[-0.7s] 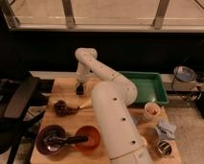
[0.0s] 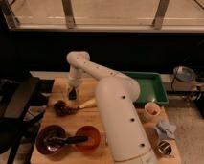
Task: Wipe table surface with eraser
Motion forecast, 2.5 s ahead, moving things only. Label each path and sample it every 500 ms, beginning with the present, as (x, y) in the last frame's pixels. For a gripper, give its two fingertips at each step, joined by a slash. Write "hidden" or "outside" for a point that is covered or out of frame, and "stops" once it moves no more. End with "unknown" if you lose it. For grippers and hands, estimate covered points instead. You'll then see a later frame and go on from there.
black eraser: (73, 94) (77, 97) (80, 94) (76, 91) (75, 95) (82, 93)
robot's right gripper: (73, 98)/(72, 98) (77, 102)/(76, 102) (82, 98)/(81, 98) (77, 95)/(76, 95) (74, 99)/(73, 99) (84, 98)/(82, 98)

